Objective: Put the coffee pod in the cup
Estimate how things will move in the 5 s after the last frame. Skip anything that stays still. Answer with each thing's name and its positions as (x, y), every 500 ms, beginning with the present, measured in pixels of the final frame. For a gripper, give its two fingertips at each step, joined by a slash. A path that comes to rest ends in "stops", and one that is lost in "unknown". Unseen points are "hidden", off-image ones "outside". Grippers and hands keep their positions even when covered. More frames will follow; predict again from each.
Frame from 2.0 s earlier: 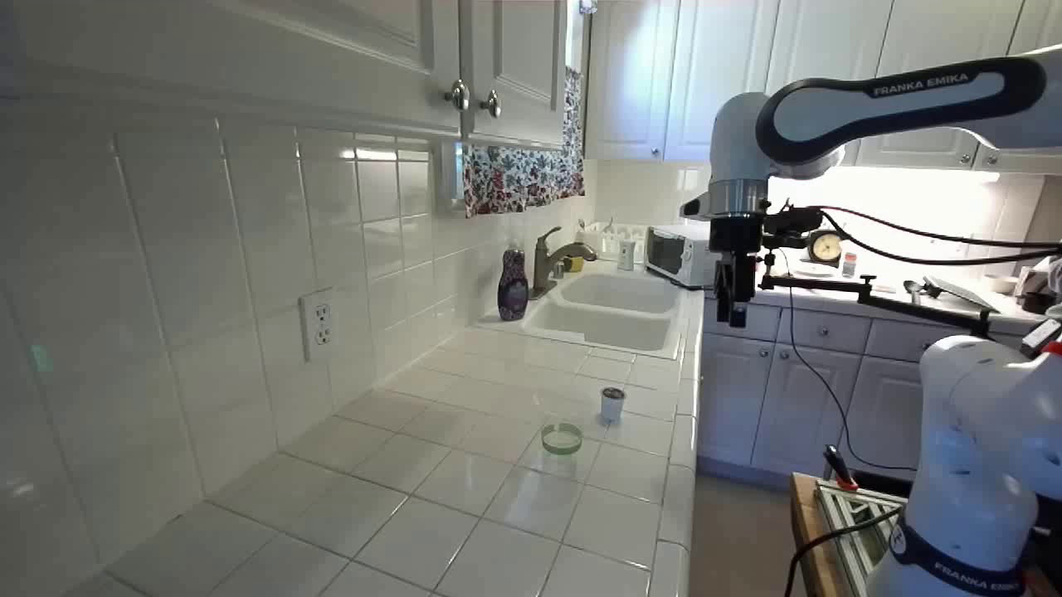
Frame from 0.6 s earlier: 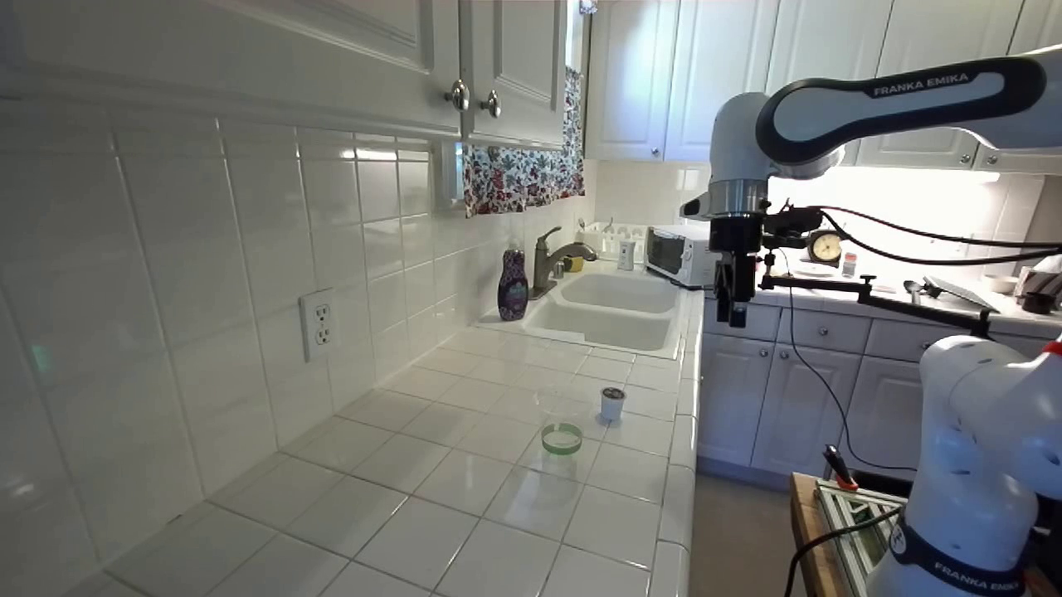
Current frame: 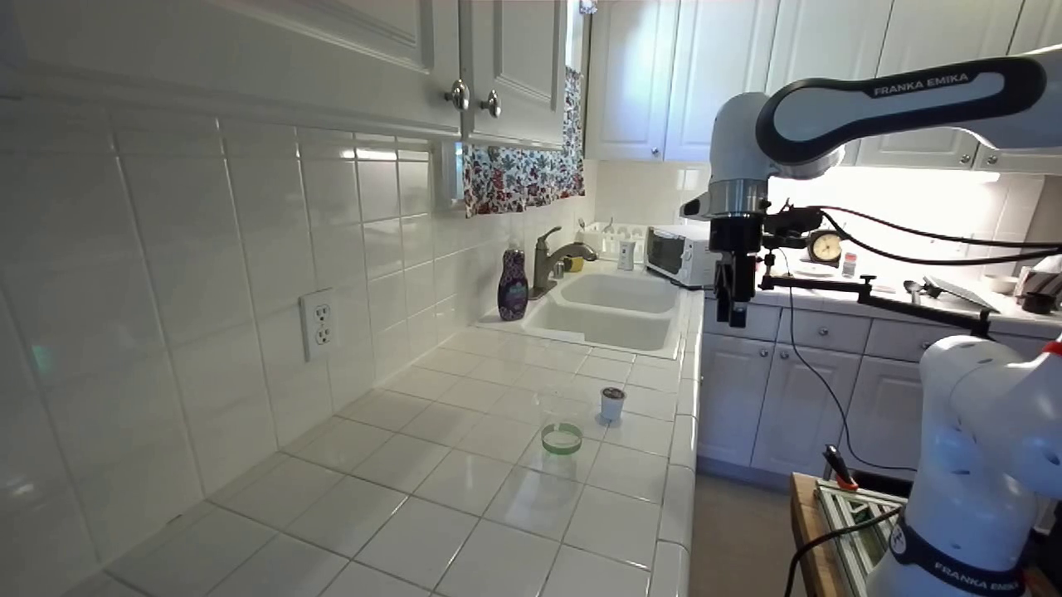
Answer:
gripper: (723, 321)/(736, 327) (712, 305)/(717, 309) (680, 299)/(685, 305) (658, 311)/(665, 320) (638, 324)/(645, 335) (637, 325)/(644, 336) (623, 334)/(619, 347) (608, 364)/(598, 380) (612, 373)/(601, 391) (618, 378)/(607, 399) (619, 378)/(609, 400)

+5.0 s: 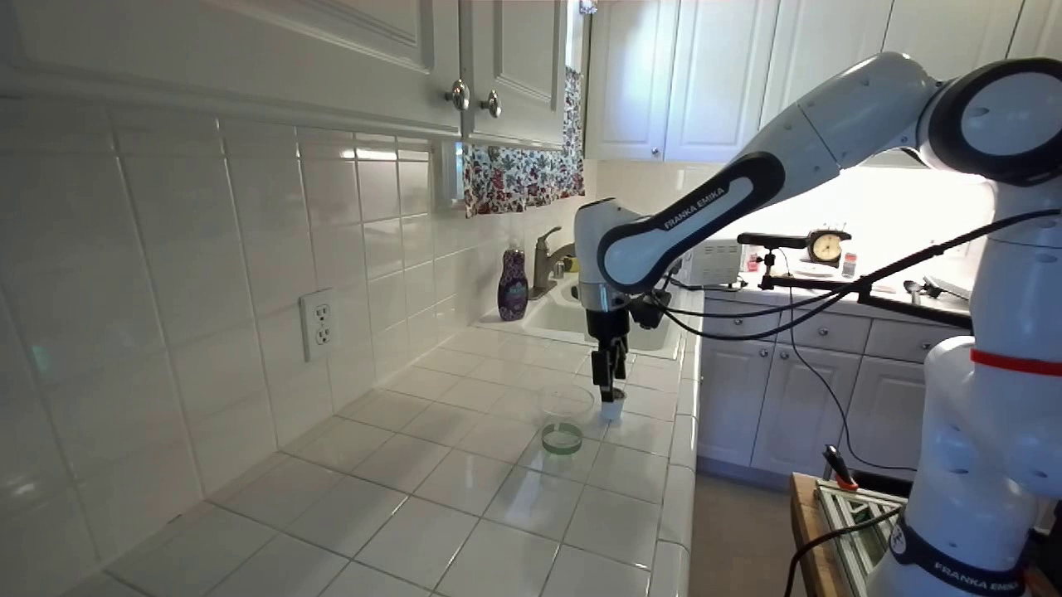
white coffee pod: (612, 403) (612, 403) (608, 384) (603, 363) (592, 349) (576, 340) (561, 336) (554, 353) (551, 369) (553, 384) (554, 393)
gripper: (619, 378)/(609, 400) (618, 387)/(612, 401) (614, 383)/(608, 396) (611, 354)/(605, 367) (604, 325)/(599, 337) (587, 315)/(583, 328) (568, 319)/(564, 332) (561, 337)/(558, 352) (556, 350)/(553, 365) (557, 364)/(556, 382) (560, 373)/(559, 391)

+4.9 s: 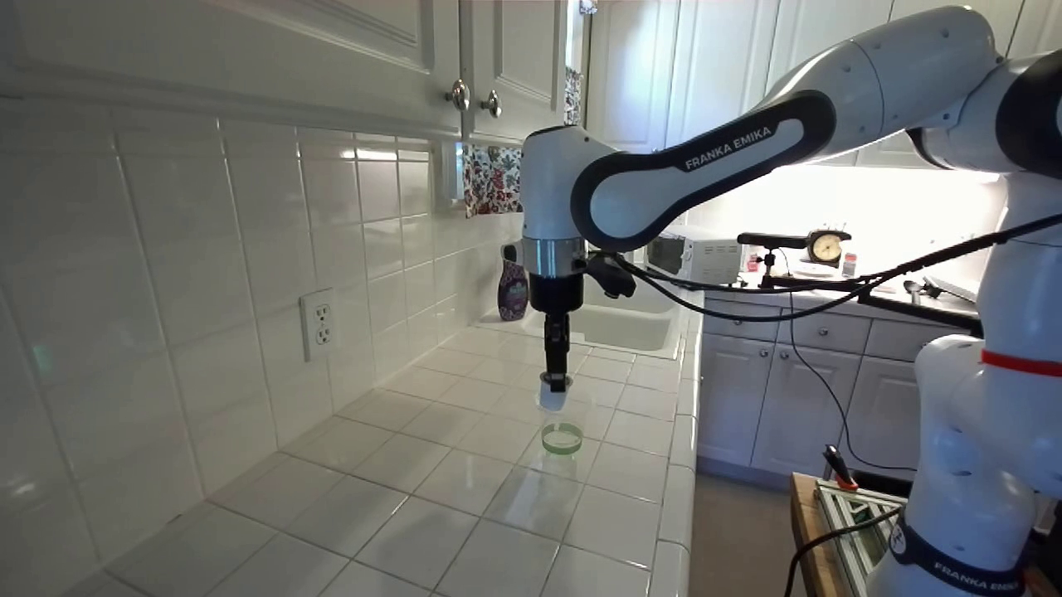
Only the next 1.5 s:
white coffee pod: (553, 391) (559, 396) (557, 431) (556, 441)

